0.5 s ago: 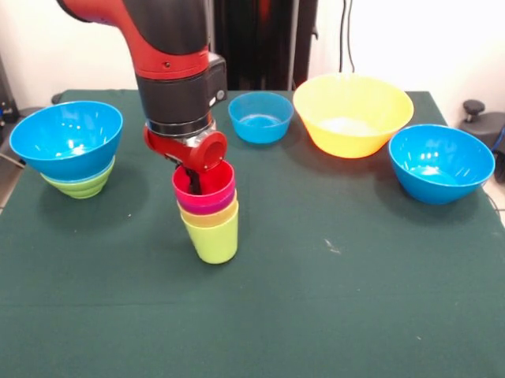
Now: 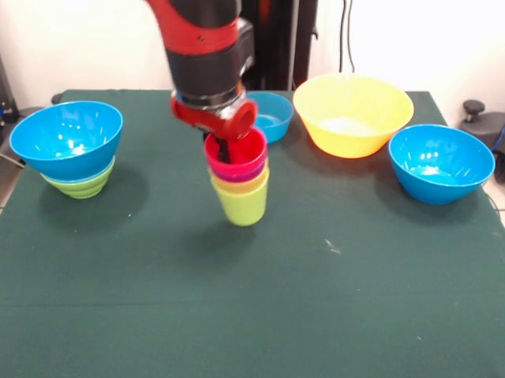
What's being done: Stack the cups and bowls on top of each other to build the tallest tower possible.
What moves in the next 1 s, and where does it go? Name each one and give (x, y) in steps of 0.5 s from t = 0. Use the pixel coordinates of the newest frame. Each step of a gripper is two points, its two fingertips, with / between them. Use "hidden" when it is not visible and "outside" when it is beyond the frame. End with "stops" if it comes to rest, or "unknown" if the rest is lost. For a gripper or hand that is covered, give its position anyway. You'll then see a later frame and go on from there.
stack of colorful cups: (239, 174) (264, 150) (243, 146)
gripper: (221, 170)/(220, 169) (244, 146)/(241, 145) (226, 142)/(224, 141)

